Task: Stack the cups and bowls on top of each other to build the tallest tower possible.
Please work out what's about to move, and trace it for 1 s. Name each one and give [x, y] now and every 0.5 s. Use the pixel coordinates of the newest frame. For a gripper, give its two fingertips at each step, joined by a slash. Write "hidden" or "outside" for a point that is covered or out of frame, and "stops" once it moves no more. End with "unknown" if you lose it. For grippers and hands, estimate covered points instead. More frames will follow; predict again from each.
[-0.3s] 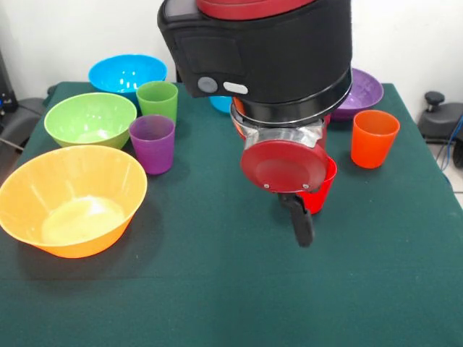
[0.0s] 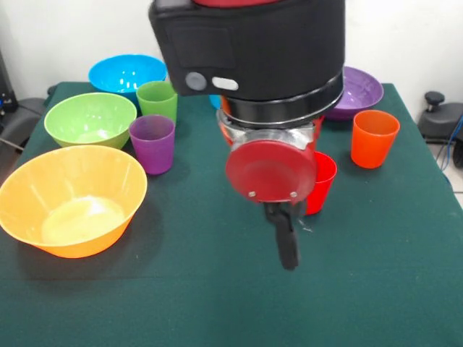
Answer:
gripper: [311, 200]/[307, 237] [268, 240]/[254, 277] [177, 253]/[135, 289]

